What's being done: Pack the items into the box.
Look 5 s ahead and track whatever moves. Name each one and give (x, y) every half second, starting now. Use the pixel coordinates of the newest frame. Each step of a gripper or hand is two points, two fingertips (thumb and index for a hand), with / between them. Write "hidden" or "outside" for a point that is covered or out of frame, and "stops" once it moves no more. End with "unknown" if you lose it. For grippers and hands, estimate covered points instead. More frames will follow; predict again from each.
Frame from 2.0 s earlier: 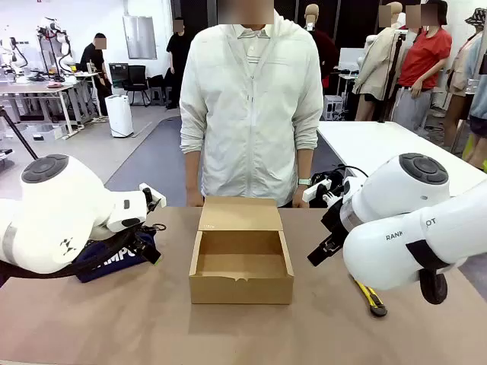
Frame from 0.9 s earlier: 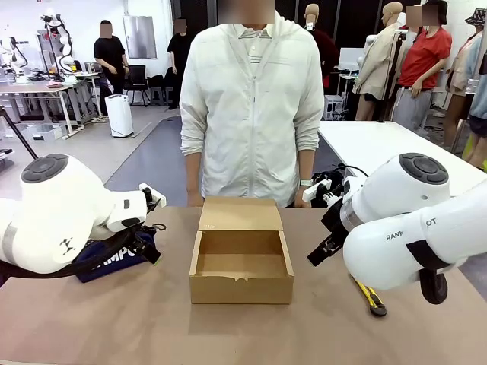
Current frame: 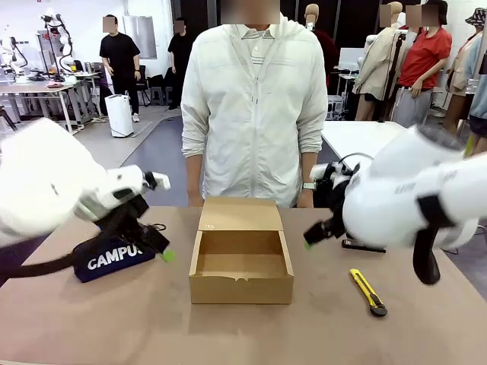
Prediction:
hand on the left: (203, 209)/(198, 218) (202, 207)/(196, 215) (190, 199)/(181, 204) (168, 185)/(155, 197) (161, 191)/(143, 207) (154, 198)/(132, 217) (157, 191)/(137, 211) (178, 198)/(164, 213) (198, 205)/(191, 216) (210, 207)/(205, 215) (211, 206)/(207, 215)
hand on the right: (298, 211)/(301, 221) (301, 212)/(305, 221) (308, 211)/(312, 221) (309, 211)/(313, 221) (295, 211)/(298, 221) (281, 211)/(284, 221) (281, 211)/(285, 220) (286, 211)/(290, 220) (291, 211)/(295, 220) (294, 212)/(298, 221) (296, 212)/(300, 221)
robot's left gripper: (169, 259)/(147, 249) (84, 163)/(77, 182) outside outside outside outside (108, 175)/(76, 184) (109, 176)/(78, 185) (111, 179)/(79, 186) (111, 203)/(77, 204) (126, 216)/(94, 215)
robot's right gripper: (334, 237)/(306, 246) (361, 173)/(343, 146) (461, 184)/(459, 144) (462, 191)/(462, 151) stops

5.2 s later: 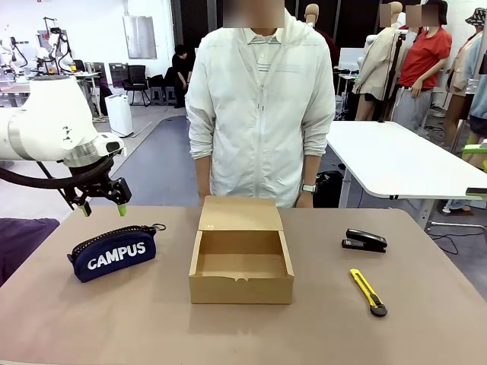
navy CAMPUS pencil case: (113, 253) (113, 253) (113, 253) (113, 253) (113, 253) (114, 253) (111, 248) (99, 244) (77, 245) (89, 241) (165, 233)
robot's left gripper: (123, 214)/(91, 214) (127, 228)/(112, 217) (114, 237)/(111, 222) (116, 234)/(111, 217) (116, 255)/(112, 239) (117, 264)/(113, 252) (117, 258)/(115, 252) (104, 246)/(104, 245) (68, 248)/(69, 247) (78, 249)/(78, 248) (181, 238)/(181, 236)

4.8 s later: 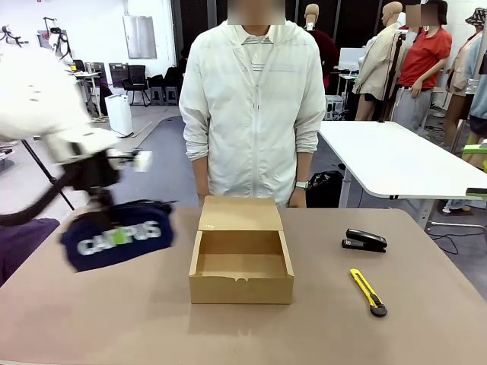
navy CAMPUS pencil case: (118, 236) (236, 229) (240, 225) (241, 242) (240, 265) stops
hand on the right: (290, 210)/(294, 219) (290, 210)/(294, 219) (290, 210)/(294, 219) (290, 210)/(294, 219) (290, 210)/(294, 219) (290, 210)/(294, 219) (288, 210)/(292, 219) (287, 210)/(291, 219) (288, 208)/(292, 217) (289, 207)/(293, 216) (293, 187)/(292, 196)
robot's left gripper: (119, 242)/(120, 241) (232, 234)/(233, 232) (238, 229)/(239, 227) (241, 244)/(241, 242) (239, 269)/(239, 268) (240, 273)/(239, 269) (239, 269)/(236, 254) (214, 217)/(204, 198) (77, 210)/(76, 214) (17, 178)/(27, 203) (21, 186)/(28, 208)

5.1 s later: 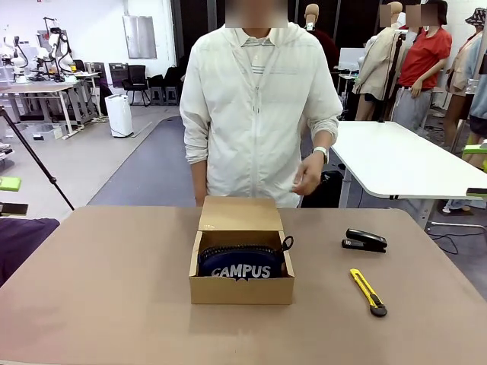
hand on the left: (208, 208)/(203, 217) (203, 207)/(198, 217) (191, 208)/(186, 217) (190, 208)/(186, 217) (193, 208)/(188, 217) (201, 207)/(196, 217) (209, 207)/(205, 216) (218, 205)/(214, 214) (213, 206)/(209, 215) (203, 207)/(199, 216) (201, 206)/(196, 216)
hand on the right: (294, 182)/(292, 191) (325, 233)/(350, 252) (319, 233)/(347, 252) (320, 230)/(347, 247) (306, 216)/(324, 231) (301, 211)/(307, 221) (305, 212)/(308, 221) (309, 215)/(313, 224) (306, 216)/(310, 224) (294, 215)/(298, 224) (288, 214)/(292, 223)
robot's right gripper: (465, 190)/(464, 150) (465, 190)/(464, 150) (464, 191)/(462, 152) (396, 207)/(369, 184) (400, 249)/(362, 248) (408, 247)/(370, 247) (393, 273)/(360, 282) (390, 287)/(357, 294) (390, 289)/(356, 294) (379, 293)/(361, 296) (372, 294)/(363, 294)

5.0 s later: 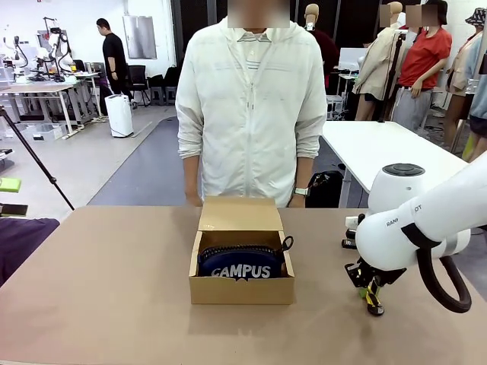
yellow utility knife: (368, 290) (365, 275) (328, 248) (289, 257) (250, 266) hidden hidden hidden hidden hidden hidden
hand on the left: (201, 206)/(196, 216) (199, 206)/(195, 216) (200, 206)/(196, 216) (200, 206)/(196, 216) (201, 206)/(196, 216) (201, 206)/(196, 216) (201, 206)/(196, 216) (201, 206)/(196, 216) (202, 206)/(197, 216) (203, 206)/(198, 216) (206, 196)/(202, 206)
hand on the right: (288, 214)/(292, 223) (290, 213)/(294, 222) (291, 213)/(294, 222) outside outside outside outside outside (291, 213)/(295, 222) (293, 213)/(297, 222) (294, 202)/(297, 211)
robot's right gripper: (372, 294)/(363, 294) (368, 279)/(358, 279) (332, 248)/(325, 253) (260, 260)/(258, 268) (242, 267)/(242, 275) (247, 258)/(246, 266) (247, 249)/(245, 264) (258, 231)/(251, 255) (366, 215)/(341, 218) (471, 229)/(464, 195) (460, 220)/(464, 178)

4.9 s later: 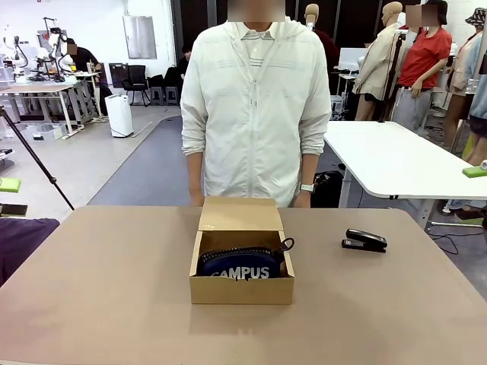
hand on the left: (204, 206)/(199, 216) (214, 156)/(211, 165) (219, 181)/(212, 190) (225, 206)/(213, 215) (227, 210)/(214, 220) (230, 204)/(218, 214) (220, 187)/(213, 200) (208, 201)/(203, 211) (204, 206)/(199, 216) stops
hand on the right: (294, 211)/(298, 221) (294, 162)/(294, 175) (272, 182)/(278, 195) (250, 202)/(262, 214) (244, 206)/(257, 219) (243, 202)/(254, 216) (255, 178)/(259, 192) (278, 200)/(283, 211) (288, 208)/(292, 218) stops
robot's left gripper: (19, 187)/(26, 209) (19, 187)/(26, 209) (19, 187)/(26, 209) (19, 187)/(26, 209) (19, 187)/(26, 209) (79, 186)/(77, 209) (151, 201)/(144, 222) (147, 194)/(140, 216) (190, 200)/(182, 221) (202, 200)/(199, 221) (207, 201)/(205, 223)
robot's right gripper: (458, 217)/(464, 175) (467, 223)/(467, 182) (467, 223)/(468, 182) (467, 223)/(468, 182) (467, 223)/(468, 182) (389, 208)/(383, 175) (328, 221)/(317, 194) (323, 221)/(310, 195) (289, 233)/(274, 211) (281, 225)/(270, 203) (277, 223)/(270, 199)

